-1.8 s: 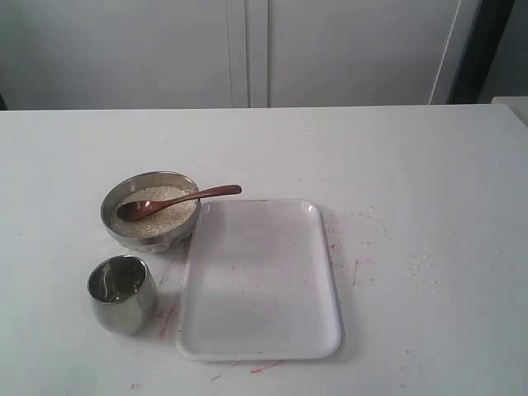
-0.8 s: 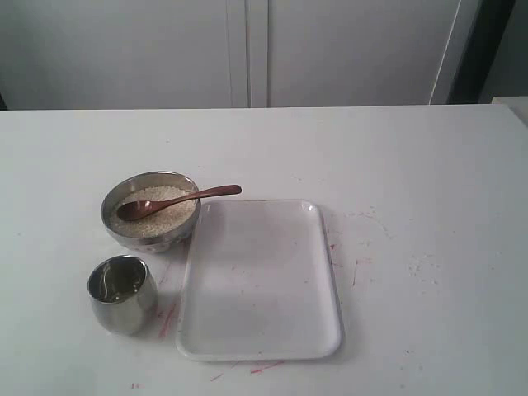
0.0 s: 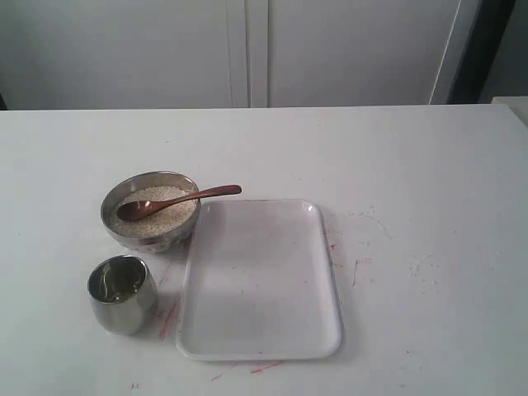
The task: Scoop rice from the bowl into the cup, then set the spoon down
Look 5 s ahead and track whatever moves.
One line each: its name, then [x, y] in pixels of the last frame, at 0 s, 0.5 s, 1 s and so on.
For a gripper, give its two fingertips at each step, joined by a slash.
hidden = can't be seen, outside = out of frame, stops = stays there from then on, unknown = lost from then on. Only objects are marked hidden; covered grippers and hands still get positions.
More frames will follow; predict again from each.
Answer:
robot's right gripper: outside outside outside outside outside outside [239, 57]/[239, 57] [179, 130]/[179, 130] [213, 181]/[213, 181] [227, 163]/[227, 162] [200, 170]/[200, 169]

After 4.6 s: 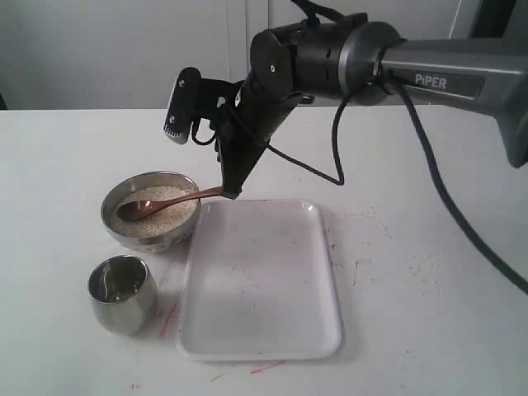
brown wooden spoon: [173, 201] [173, 201] [173, 201] [173, 201] [173, 201] [173, 201] [174, 200] [174, 199] [174, 198] [171, 181] [175, 167]
robot's right gripper: [225, 160]/[225, 160] [201, 174]/[201, 174] [207, 179]/[208, 177] [199, 194]/[211, 158] [213, 212]/[224, 176] [218, 205]/[227, 175] [219, 211]/[228, 183] [221, 206]/[226, 190] [223, 206]/[227, 193] [222, 196]/[225, 186] [224, 181]/[225, 169]

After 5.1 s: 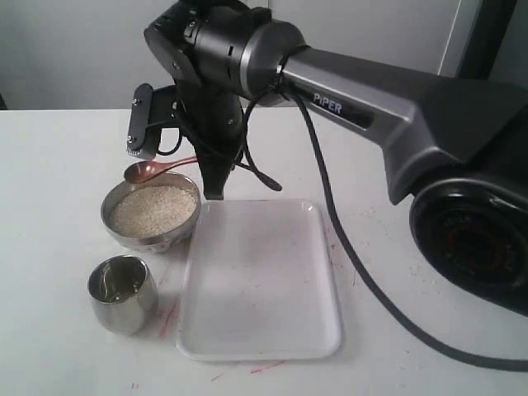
brown wooden spoon: [176, 164] [165, 150] [190, 174] [193, 187] [194, 196] [193, 205] [189, 212] [188, 214] [184, 211] [178, 205] [183, 211]
robot's right gripper: [227, 168]/[228, 156] [218, 156]/[219, 142] [241, 174]/[241, 160] [244, 183]/[244, 169] [244, 193]/[244, 179] [241, 204]/[241, 191] [234, 224]/[237, 211] [233, 232]/[238, 219] [234, 231]/[240, 219] [222, 225]/[228, 213] [240, 238]/[246, 225]

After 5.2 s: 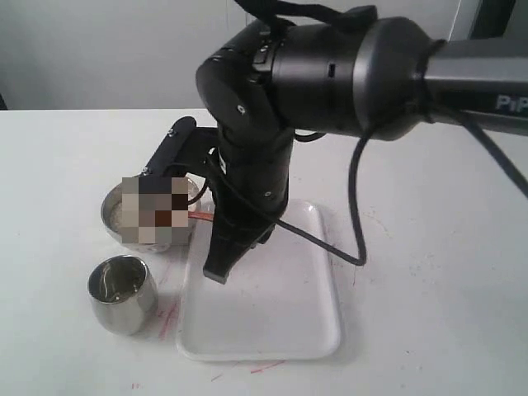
brown wooden spoon: [188, 215] [167, 247] [162, 257] [166, 250] [167, 247] [170, 248] [168, 250] [166, 246] [170, 245] [163, 245] [165, 245]
robot's right gripper: [246, 242]/[253, 228] [239, 274]/[245, 258] [237, 274]/[241, 257] [240, 268]/[243, 251] [237, 258]/[239, 241] [250, 258]/[249, 241] [241, 254]/[241, 237] [235, 243]/[233, 227] [242, 240]/[240, 224] [235, 236]/[232, 220] [236, 231]/[234, 215]

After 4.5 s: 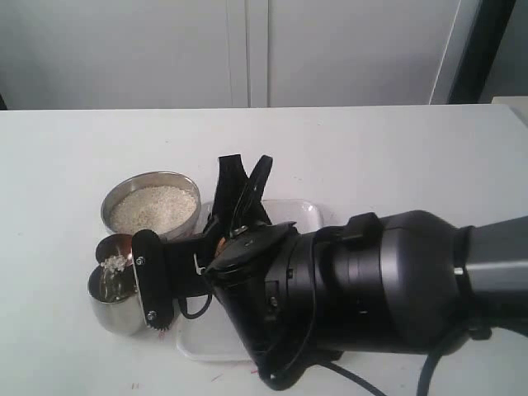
robot's right gripper: [235, 236]/[232, 220] [236, 231]/[234, 215] [232, 231]/[230, 215] [248, 242]/[246, 226] [243, 245]/[242, 229] [242, 244]/[241, 228] [240, 248]/[239, 232] [240, 251]/[239, 235] [240, 256]/[240, 240] [237, 259]/[236, 242] [239, 254]/[238, 238]

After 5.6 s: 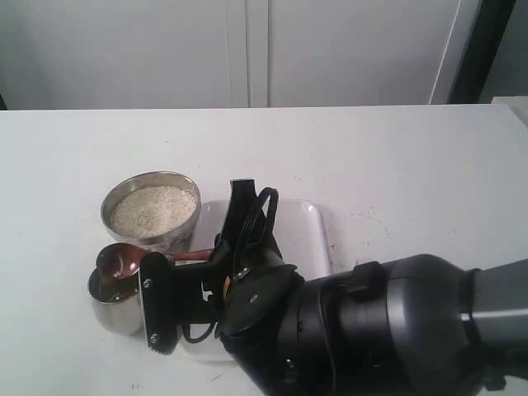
brown wooden spoon: [161, 257] [161, 252] [161, 246] [162, 241] [159, 225] [164, 151] [198, 70] [219, 121] [242, 179] [254, 217] [260, 245]
robot's right gripper: [237, 255]/[237, 239] [242, 243]/[240, 228] [238, 231]/[235, 216] [235, 220]/[230, 205] [236, 215]/[233, 199] [231, 188]/[239, 172] [257, 145]/[272, 130] [304, 158]/[319, 143] [295, 225]/[307, 214] [291, 269]/[301, 258] [301, 278]/[310, 267]

